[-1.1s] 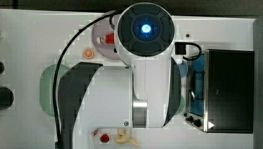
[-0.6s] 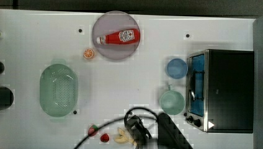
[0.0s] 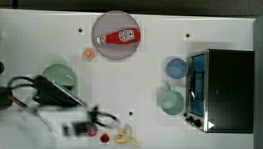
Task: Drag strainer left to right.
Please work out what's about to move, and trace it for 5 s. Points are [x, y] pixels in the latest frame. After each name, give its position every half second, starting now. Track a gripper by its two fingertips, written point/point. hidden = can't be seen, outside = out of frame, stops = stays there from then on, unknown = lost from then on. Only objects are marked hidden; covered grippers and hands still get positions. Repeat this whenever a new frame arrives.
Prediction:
green oval strainer: [59, 89] [59, 89] [59, 89] [59, 89] [59, 89] [67, 87] [88, 87] [107, 87] [120, 88] [137, 89] [144, 92]
robot gripper: [58, 117]/[78, 130] [41, 100]/[57, 115] [50, 87]/[62, 97] [62, 85]/[67, 88] [67, 83]/[70, 86] [76, 82]/[79, 85] [95, 82]/[99, 84] [115, 82]/[118, 84] [128, 84]/[132, 86] [145, 85]/[149, 86] [150, 87]/[156, 89]

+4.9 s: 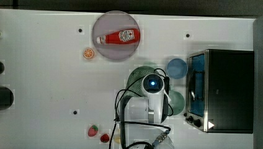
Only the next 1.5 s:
robot gripper: [151, 87]/[155, 88] [145, 85]/[158, 89] [139, 84]/[161, 90] [138, 87]/[164, 95]

